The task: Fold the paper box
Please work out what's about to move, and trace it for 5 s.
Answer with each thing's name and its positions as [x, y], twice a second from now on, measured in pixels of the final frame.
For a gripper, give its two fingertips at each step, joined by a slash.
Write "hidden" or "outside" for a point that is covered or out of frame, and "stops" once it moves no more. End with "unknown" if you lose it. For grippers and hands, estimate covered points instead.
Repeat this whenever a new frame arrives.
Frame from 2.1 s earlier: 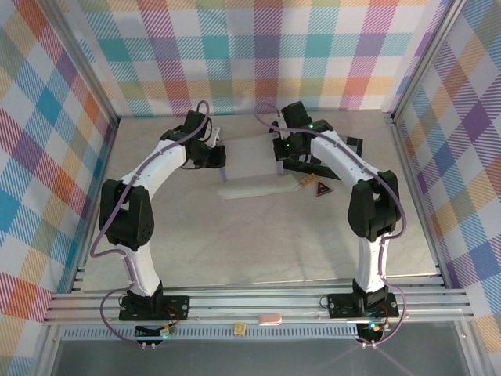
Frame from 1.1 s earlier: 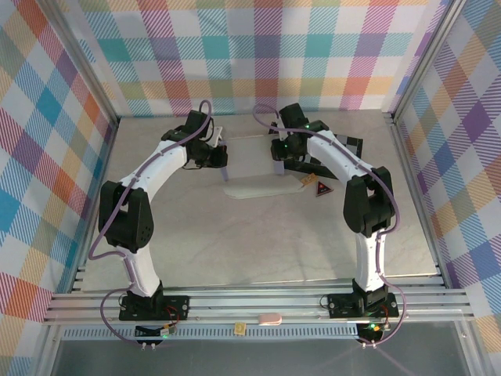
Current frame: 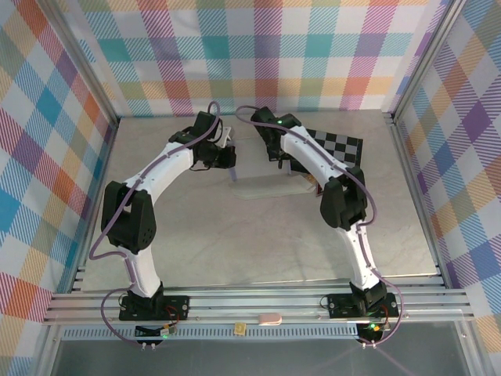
lavender paper box: [266, 168] [265, 171] [265, 168] [263, 175] [261, 181] [258, 188] stops
robot's left gripper: [232, 161]/[232, 161] [231, 164]/[232, 164] [232, 162]/[232, 162] [232, 162]/[233, 162] [230, 182]/[231, 182] [229, 183]/[232, 183] [229, 184]/[229, 184] [225, 185]/[228, 185] [228, 185]/[228, 185] [220, 187]/[228, 186] [218, 181]/[231, 179]
robot's right gripper: [291, 153]/[291, 153] [290, 157]/[291, 157] [289, 155]/[295, 155] [292, 154]/[292, 154] [289, 174]/[289, 174] stops

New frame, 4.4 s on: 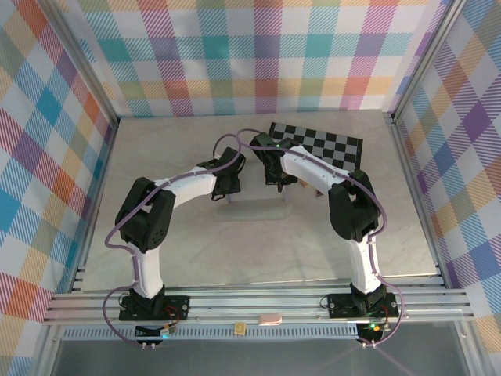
robot's left gripper: [224, 187]/[227, 186] [216, 181]/[230, 180] [226, 179]/[230, 179] [228, 179]/[228, 179] [224, 189]/[234, 188] [226, 185]/[230, 185] [224, 187]/[230, 186] [207, 148]/[218, 141] [221, 166]/[230, 158] [225, 166]/[232, 160] [231, 170]/[232, 168]

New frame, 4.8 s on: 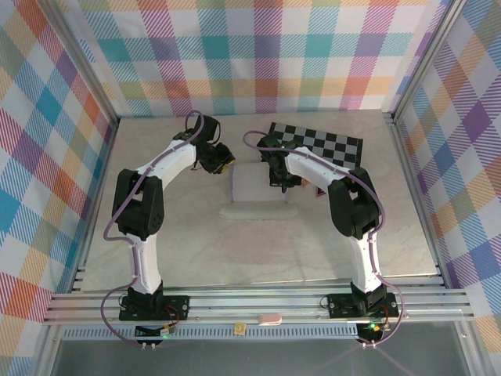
lavender paper box: [259, 192] [259, 191] [258, 192] [258, 195] [259, 197] [259, 197] [260, 197] [263, 200] [266, 202] [266, 199] [266, 194]
robot's left gripper: [228, 168]/[232, 164] [228, 171]/[234, 166] [215, 141]/[224, 132] [205, 143]/[216, 136] [203, 168]/[216, 163] [187, 172]/[197, 166] [193, 195]/[200, 190] [195, 198]/[201, 196] [192, 200]/[200, 198] [192, 203]/[199, 201] [193, 206]/[201, 204]
robot's right gripper: [287, 182]/[287, 182] [289, 185]/[289, 185] [292, 192]/[292, 192] [281, 224]/[281, 225] [272, 218]/[274, 226] [274, 174]/[286, 187] [227, 171]/[243, 173] [230, 178]/[236, 178] [251, 168]/[251, 168] [276, 154]/[276, 154] [277, 158]/[277, 158]

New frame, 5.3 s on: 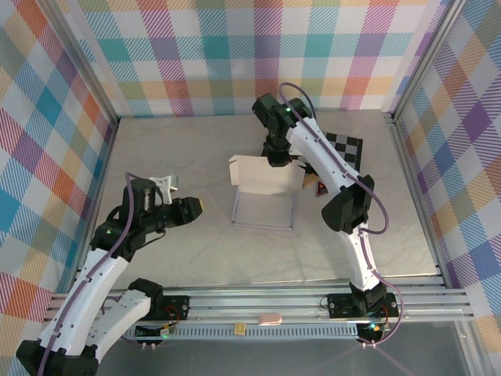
lavender paper box: [265, 192] [265, 191] [265, 191] [265, 191] [265, 191] [265, 191] [265, 190] [263, 185] [250, 180] [239, 179] [238, 175]
robot's left gripper: [194, 207]/[202, 205] [195, 203]/[207, 200] [212, 172]/[224, 172] [224, 166]/[235, 168] [235, 166]/[243, 168] [235, 169]/[241, 170] [237, 170]/[238, 170] [234, 166]/[235, 166] [215, 163]/[215, 163] [211, 168]/[211, 168] [210, 156]/[210, 156]
robot's right gripper: [277, 158]/[277, 163] [281, 132]/[287, 149] [312, 163]/[329, 167] [302, 175]/[315, 174] [294, 173]/[303, 172] [297, 173]/[303, 172] [297, 174]/[300, 174] [295, 166]/[295, 166] [273, 158]/[273, 158] [265, 157]/[265, 157] [264, 153]/[264, 153]

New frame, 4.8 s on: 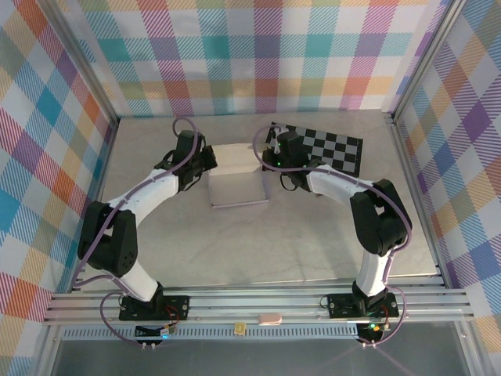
lavender paper box: [236, 175] [240, 176] [241, 175] [246, 176] [250, 178] [251, 180] [252, 183] [253, 186] [256, 191] [262, 198] [264, 199]
robot's left gripper: [211, 157]/[211, 157] [211, 165]/[211, 165] [213, 172]/[213, 172] [219, 175]/[219, 175] [220, 176]/[220, 176] [220, 177]/[220, 177] [222, 178]/[222, 178] [212, 189]/[223, 185] [197, 206]/[209, 198] [206, 208]/[218, 200] [227, 200]/[239, 193]
robot's right gripper: [265, 156]/[265, 156] [264, 159]/[264, 159] [266, 164]/[266, 164] [267, 171]/[278, 174] [271, 159]/[278, 172] [253, 154]/[256, 167] [256, 167]/[256, 170] [259, 175]/[259, 175] [263, 187]/[263, 187] [275, 203]/[281, 218] [289, 182]/[301, 197]

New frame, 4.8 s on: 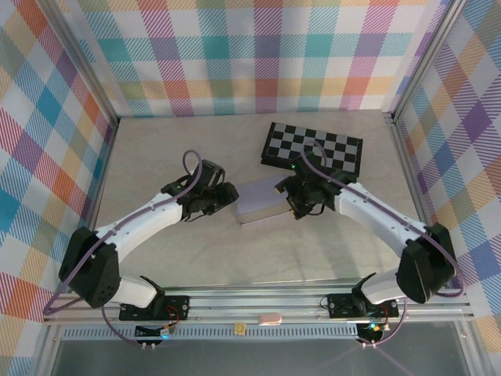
robot's left gripper: [220, 203]/[233, 195] [228, 204]/[239, 199] [234, 205]/[239, 202] [236, 206]/[239, 205] [230, 209]/[238, 205] [224, 205]/[235, 200] [230, 207]/[236, 204] [234, 203]/[235, 203] stops
robot's right gripper: [280, 192]/[290, 209] [295, 169]/[306, 179] [287, 186]/[296, 190] [286, 192]/[293, 195] [289, 198]/[294, 200] [289, 202]/[294, 204] [289, 202]/[294, 204] [287, 202]/[293, 204] [286, 197]/[294, 200] stops

